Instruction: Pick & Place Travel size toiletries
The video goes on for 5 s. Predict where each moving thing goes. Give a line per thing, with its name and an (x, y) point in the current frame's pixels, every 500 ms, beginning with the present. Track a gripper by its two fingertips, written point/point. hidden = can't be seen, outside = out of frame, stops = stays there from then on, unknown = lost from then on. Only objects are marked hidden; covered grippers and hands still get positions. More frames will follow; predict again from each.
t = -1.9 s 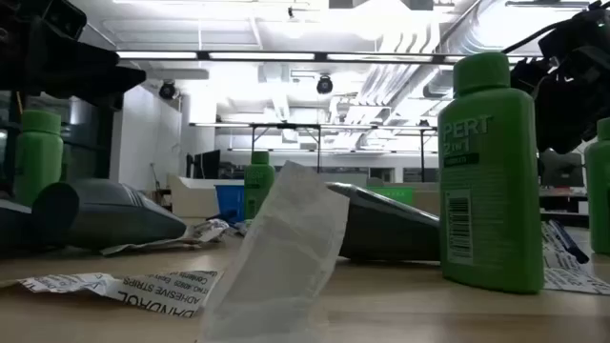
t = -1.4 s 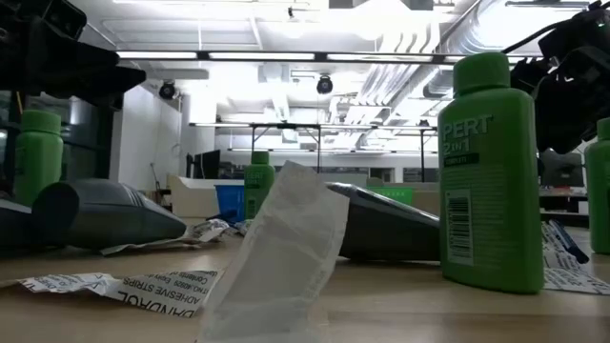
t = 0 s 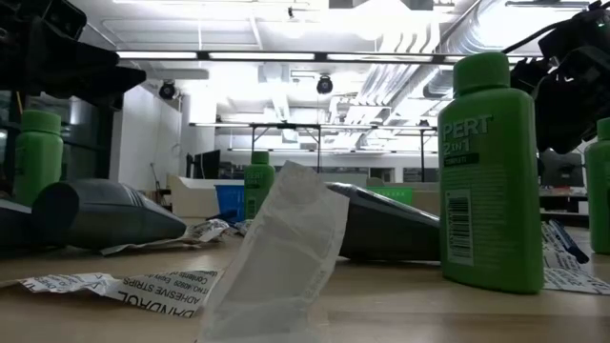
robot's right gripper: (494, 142)/(475, 169) (502, 156)/(471, 165) (504, 138)/(471, 153) (495, 107)/(466, 134) (520, 86)/(489, 130) (518, 43)/(498, 94) outside/(582, 52) outside outside outside outside

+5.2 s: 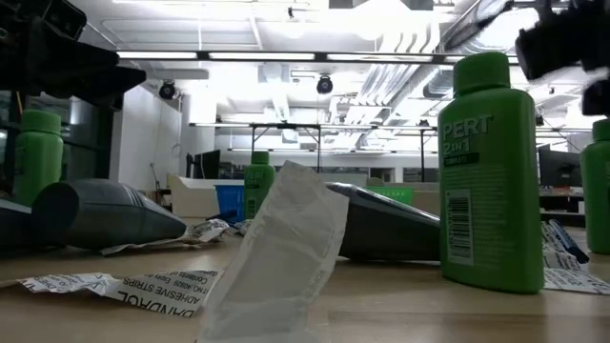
green shampoo bottle: (606, 188) (603, 188) (602, 188) (591, 182) (578, 175) hidden (423, 146) (411, 160) (402, 176) (398, 189) (389, 190)
robot's right gripper: outside (607, 108)/(591, 132) outside/(592, 165) outside/(608, 162) (554, 135)/(554, 137) (464, 104)/(469, 105) (424, 146)/(430, 146) (403, 142)/(410, 143) (398, 174)/(405, 175) (388, 184)/(395, 185) (382, 183)/(392, 185)

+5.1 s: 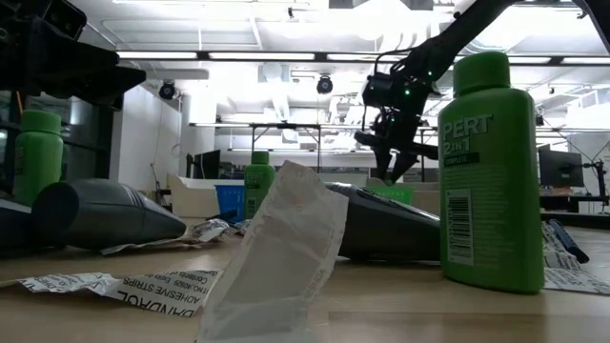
robot's right gripper: (380, 182)/(390, 184) (380, 182)/(389, 184) (379, 182)/(389, 184) (378, 182)/(387, 184) (379, 183)/(390, 185) (377, 173)/(397, 177) (403, 129)/(422, 136) (471, 90)/(494, 96) outside outside outside

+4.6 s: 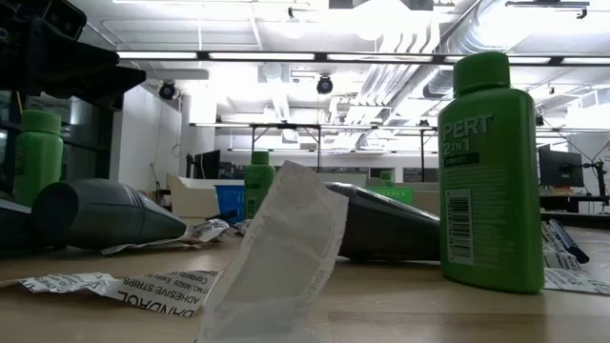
robot's right gripper: outside outside outside outside outside outside (592, 120)/(603, 118) (505, 133)/(506, 127) (438, 126)/(436, 117) (416, 122)/(407, 114) (421, 122)/(411, 114)

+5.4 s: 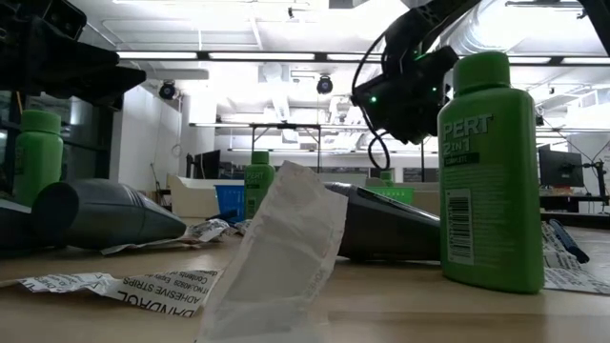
green shampoo bottle: hidden hidden (431, 155) (422, 131) (414, 107) (416, 98) (433, 100) (439, 96) (433, 96) (427, 91) (421, 87)
robot's left gripper: (144, 83)/(117, 68) (143, 83)/(117, 68) (144, 83)/(117, 68) (143, 83)/(117, 68) (143, 83)/(117, 68) (143, 83)/(117, 68) (155, 79)/(140, 64) (161, 83)/(157, 68) (178, 86)/(173, 71) (233, 81)/(233, 72) (313, 101)/(315, 82)
robot's right gripper: (434, 126)/(426, 118) (462, 143)/(465, 135) (428, 155)/(437, 157) (412, 142)/(419, 145) (413, 105)/(420, 108) (396, 85)/(402, 93) (435, 94)/(440, 103) (434, 93)/(439, 102) (426, 86)/(430, 96) (422, 93)/(425, 102) (416, 82)/(418, 91)

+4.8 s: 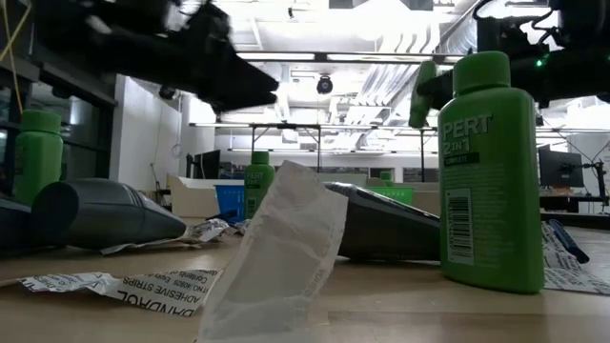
green shampoo bottle: (422, 94) (419, 76) (414, 99) (399, 105) (394, 97) (394, 96) (394, 95) (392, 98) (386, 93) (384, 87) (385, 81)
robot's left gripper: (286, 101)/(288, 88) (349, 91)/(350, 65) (381, 86)/(386, 60) (397, 87)/(404, 62) (397, 86)/(405, 63) (403, 94)/(413, 71) (404, 92)/(408, 83) (403, 94)/(406, 86) (393, 91)/(399, 81) (390, 70)/(395, 58) (388, 70)/(394, 58)
robot's right gripper: (418, 90)/(421, 99) (417, 76)/(415, 85) (410, 98)/(409, 106) (393, 104)/(393, 111) (391, 94)/(391, 101) (390, 93)/(391, 100) (390, 95)/(391, 102) (393, 110)/(395, 119) (411, 121)/(414, 124) (408, 108)/(418, 107) (394, 108)/(407, 102)

